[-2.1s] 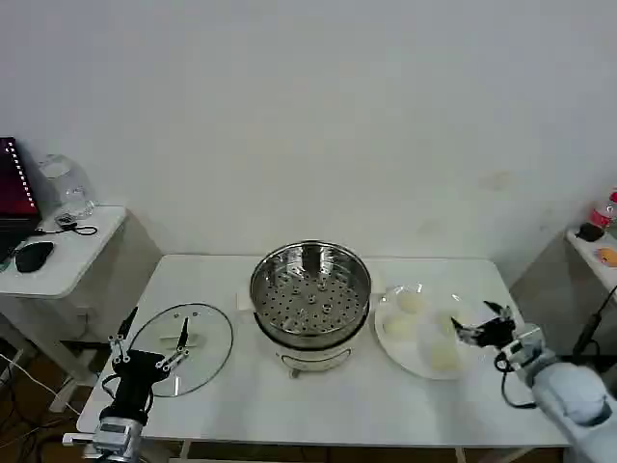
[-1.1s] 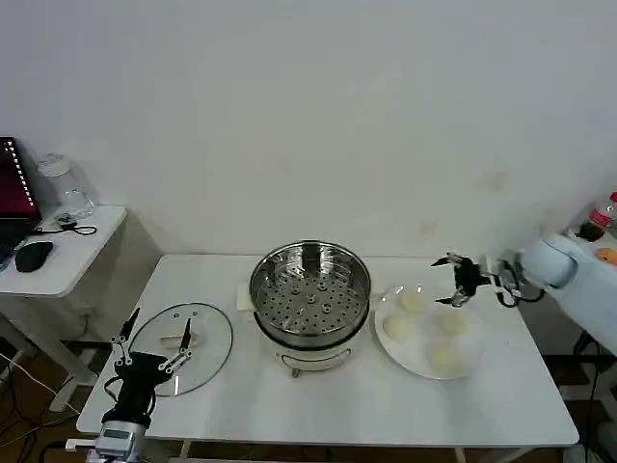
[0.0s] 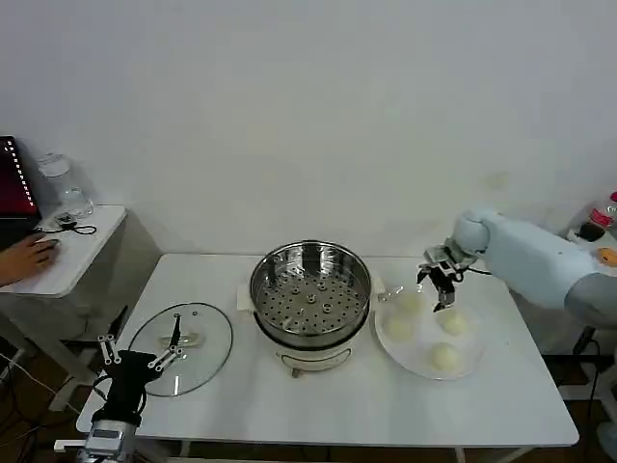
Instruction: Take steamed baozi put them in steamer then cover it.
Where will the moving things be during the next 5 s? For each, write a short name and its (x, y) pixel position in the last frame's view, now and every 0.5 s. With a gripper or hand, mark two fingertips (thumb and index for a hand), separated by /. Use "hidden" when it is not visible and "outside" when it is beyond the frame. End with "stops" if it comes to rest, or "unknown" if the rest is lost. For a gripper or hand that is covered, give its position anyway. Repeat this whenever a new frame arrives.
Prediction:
white baozi: (411, 301) (411, 301) (411, 301) (411, 301) (411, 300) (412, 289) (402, 257) (359, 252) (329, 255) (317, 270) (312, 278)
robot's left gripper: (133, 305)/(179, 313) (130, 305)/(176, 314) (128, 305)/(174, 314) (127, 305)/(173, 314) (126, 305)/(173, 314) (125, 304)/(172, 312) (130, 305)/(177, 313) (128, 307)/(175, 315) (120, 308)/(168, 315) stops
robot's right gripper: (428, 316)/(414, 292) (423, 317)/(411, 293) (416, 317)/(405, 293) (415, 315)/(405, 296) (416, 312)/(409, 297) (416, 297)/(408, 282) (402, 253)/(389, 239) (355, 253)/(336, 243) (334, 268)/(315, 264) (326, 282)/(302, 278) (328, 278)/(299, 272)

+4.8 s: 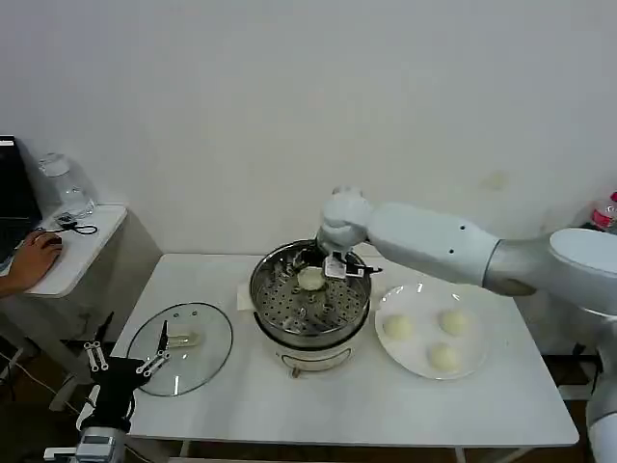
white baozi: (398, 327) (398, 327) (398, 327) (398, 327) (398, 327) (398, 327) (398, 327) (397, 325) (402, 302) (397, 260) (351, 263)
human hand: (21, 245)/(41, 231) (24, 245)/(45, 231) (25, 245)/(45, 233) (24, 246)/(44, 235) (24, 246)/(44, 235) (7, 233)/(22, 227) outside outside outside outside outside
robot's right gripper: (326, 281)/(297, 277) (340, 268)/(312, 254) (385, 264)/(368, 238) (411, 305)/(400, 278) (408, 331)/(399, 304) (401, 341)/(393, 315) (398, 341)/(391, 317) (397, 339)/(391, 318) (404, 313)/(398, 292) (391, 273)/(384, 250) (341, 284)/(334, 260)

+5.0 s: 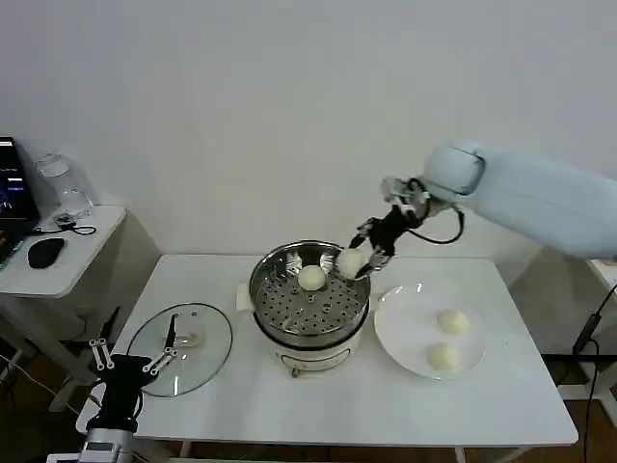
white baozi: (351, 263) (300, 283) (291, 290) (283, 296) stops
human hand: outside (23, 243)/(46, 234) (23, 246)/(45, 236) (23, 248)/(44, 237) outside outside outside (1, 240)/(12, 232) (0, 242)/(6, 232) (3, 239)/(14, 231) (26, 246)/(51, 235)
robot's left gripper: (124, 306)/(173, 313) (120, 307)/(169, 313) (120, 308)/(169, 314) (121, 309)/(170, 315) (125, 308)/(174, 315) (138, 306)/(186, 314) (134, 308)/(182, 315) (128, 309)/(176, 316) stops
robot's right gripper: (341, 284)/(334, 260) (295, 299)/(290, 276) (280, 308)/(277, 286) (281, 312)/(277, 284) (305, 288)/(299, 259) (402, 300)/(390, 271) (454, 349)/(437, 321) (456, 370)/(438, 343) (449, 374)/(432, 348) (449, 374)/(436, 353) (445, 358)/(434, 339)

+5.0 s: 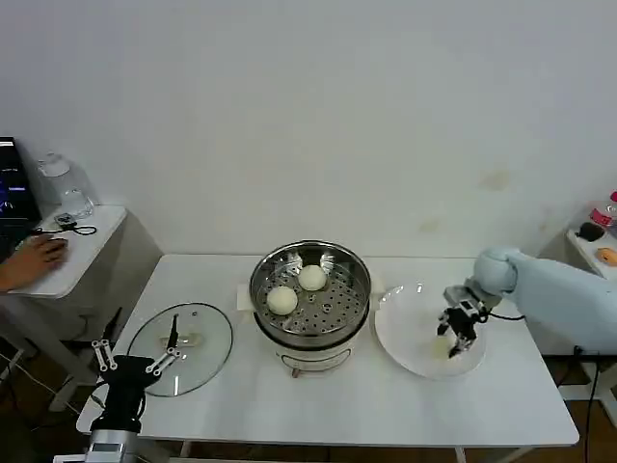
white baozi: (444, 346) (416, 283) (370, 272) (336, 294) (324, 313) (319, 319) stops
human hand: (26, 246)/(51, 235) (21, 248)/(40, 236) stops
robot's left gripper: (127, 307)/(175, 314) (129, 306)/(178, 313) (126, 305)/(176, 312) (121, 310)/(171, 316) (119, 310)/(169, 316) (121, 311)/(170, 317) (127, 311)/(176, 317) (137, 306)/(185, 314) (146, 304)/(193, 313) (142, 305)/(189, 313) (135, 308)/(183, 316)
robot's right gripper: (445, 358)/(434, 339) (420, 287)/(407, 268) (375, 278)/(355, 264) (342, 302)/(318, 295) (337, 325)/(313, 322) (337, 326)/(303, 323) (340, 300)/(308, 290) (394, 281)/(373, 256) (452, 308)/(440, 281) (462, 330)/(453, 304) (456, 338)/(448, 313)

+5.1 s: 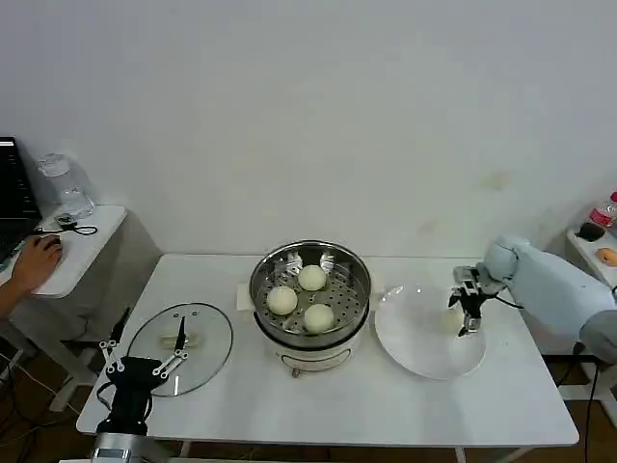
white baozi: (454, 321) (454, 319) (449, 306) (418, 259) (372, 266) (350, 279) (345, 287) stops
robot's left gripper: (135, 308)/(183, 316) (135, 309)/(183, 317) (135, 308)/(183, 316) (139, 305)/(188, 313) (141, 305)/(190, 314) (135, 306)/(184, 314) (128, 306)/(178, 313) (125, 307)/(176, 314) (130, 308)/(179, 315) (144, 305)/(191, 313) (157, 306)/(203, 316)
robot's right gripper: (455, 338)/(447, 312) (452, 335)/(446, 315) (452, 324)/(447, 305) (422, 274)/(415, 251) (374, 282)/(366, 258) (352, 296)/(343, 273) (348, 302)/(339, 280) (349, 306)/(337, 280) (345, 292)/(336, 264) (341, 246)/(344, 216) (405, 202)/(432, 184)

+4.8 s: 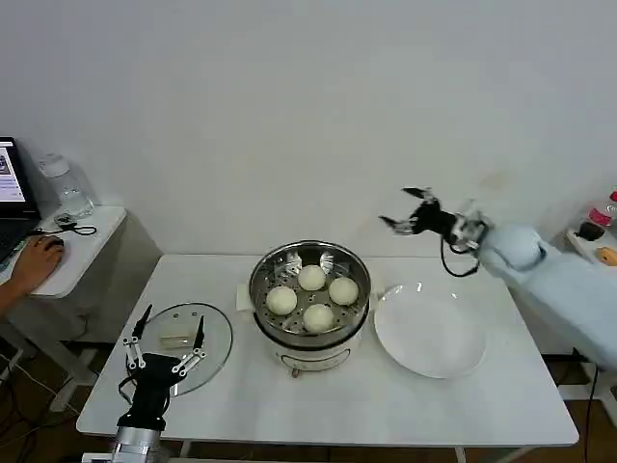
round glass lid: (180, 349) (180, 349) (180, 349) (180, 349) (180, 349) (180, 349) (180, 349) (180, 349) (180, 349) (179, 347) (161, 315)
robot's left gripper: (156, 305)/(202, 314) (159, 307)/(204, 317) (162, 316)/(201, 328) (179, 340)/(201, 356) (174, 329)/(188, 347) (167, 322)/(179, 341) (165, 318)/(177, 337) (169, 312)/(182, 330) (182, 321)/(182, 321) (187, 325)/(187, 325) (162, 297)/(162, 297)
robot's right gripper: (376, 213)/(396, 189) (456, 215)/(490, 209) (527, 279)/(565, 284) (542, 324)/(581, 334) (542, 341)/(581, 353) (539, 347)/(579, 358) (535, 352)/(576, 363) (530, 354)/(570, 366) (521, 356)/(560, 367) (519, 351)/(558, 362) (513, 348)/(551, 358)

